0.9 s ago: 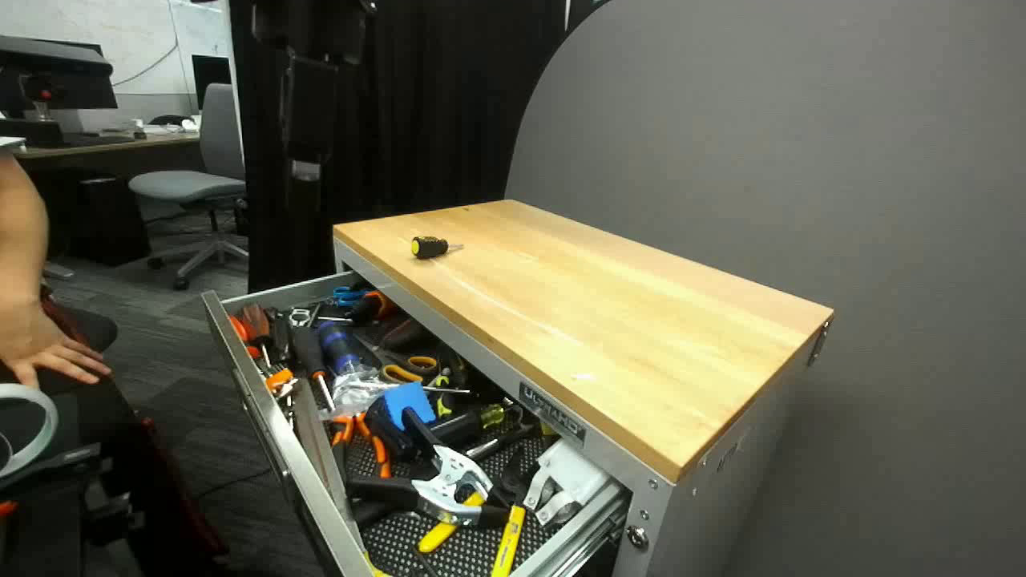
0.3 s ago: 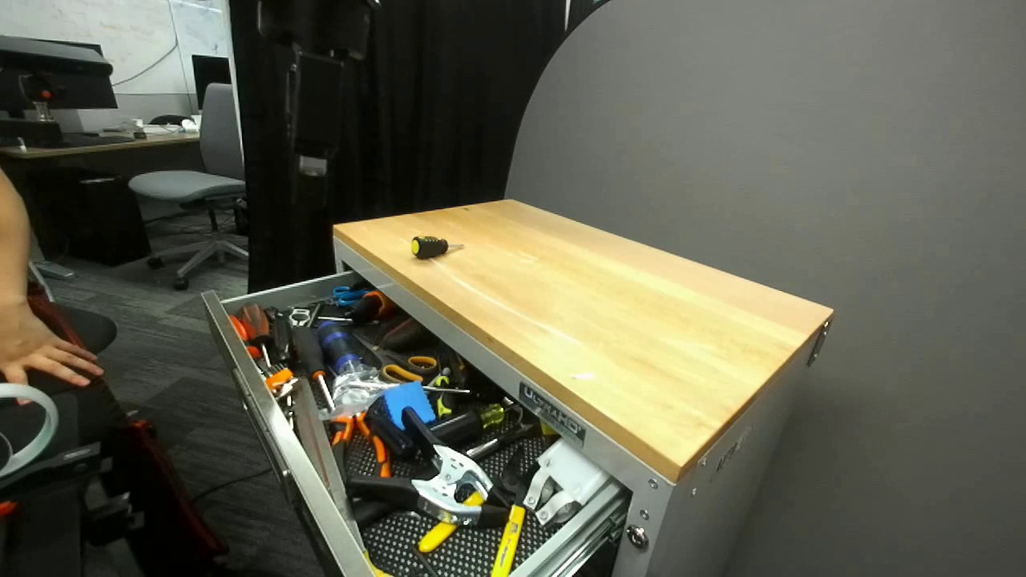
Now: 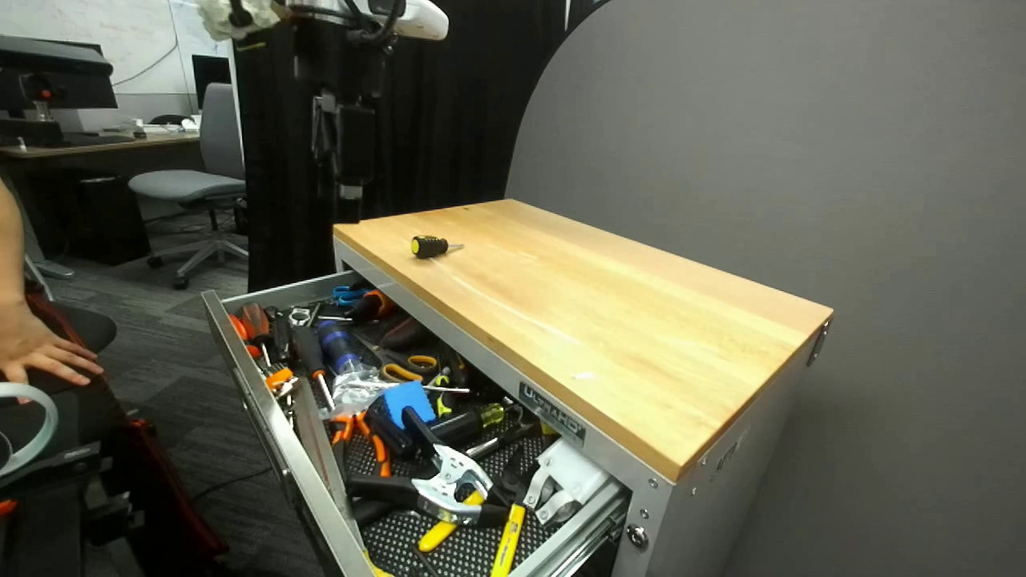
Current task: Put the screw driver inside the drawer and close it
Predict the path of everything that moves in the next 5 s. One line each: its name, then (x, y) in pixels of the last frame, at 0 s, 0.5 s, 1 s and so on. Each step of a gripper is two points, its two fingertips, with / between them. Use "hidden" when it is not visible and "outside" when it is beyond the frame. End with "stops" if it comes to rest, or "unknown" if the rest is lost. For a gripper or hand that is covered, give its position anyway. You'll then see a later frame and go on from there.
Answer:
stubby black and yellow screwdriver: (433, 247) (433, 247) (433, 247) (433, 247) (433, 247) (433, 247) (434, 248) (428, 254) (378, 296) (316, 389) (319, 386)
gripper: (350, 225)/(332, 204) (385, 212)/(360, 193) (407, 223)/(382, 202) (415, 225)/(390, 204) (412, 240)/(385, 222) (451, 230)/(423, 226) (432, 263)/(417, 258) (428, 265)/(418, 260) (369, 280)/(362, 275) (259, 307)/(250, 297) (175, 382)/(177, 364)

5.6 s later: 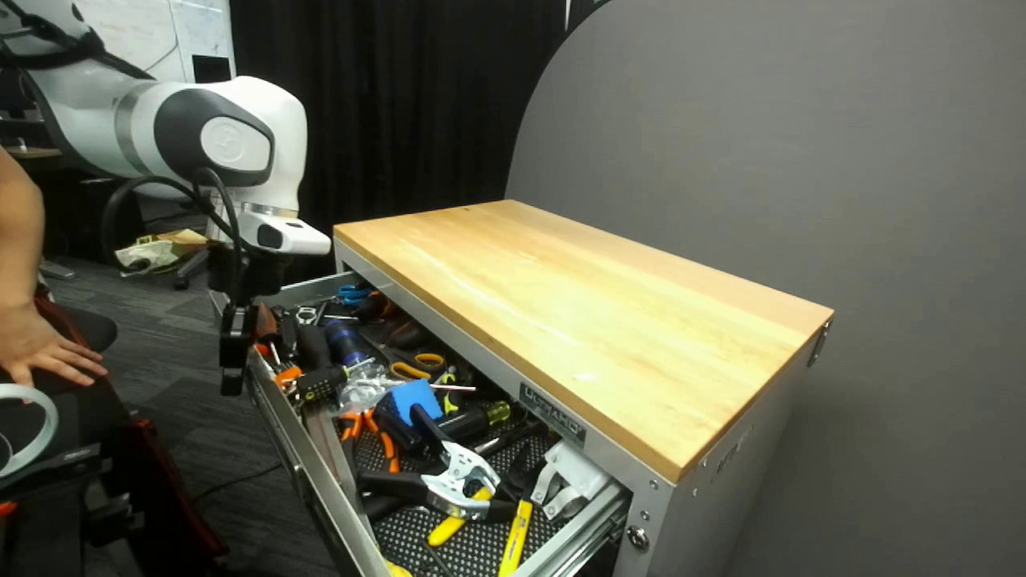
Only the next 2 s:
stubby black and yellow screwdriver: (322, 383) (369, 363) (409, 346) hidden hidden
metal tool drawer with black front: (417, 428) (442, 416) (465, 405) (480, 401) (488, 398)
gripper: (232, 393)/(232, 392) (298, 356)/(298, 356) (338, 327)/(338, 327) (357, 319)/(357, 319) (373, 313)/(372, 313)

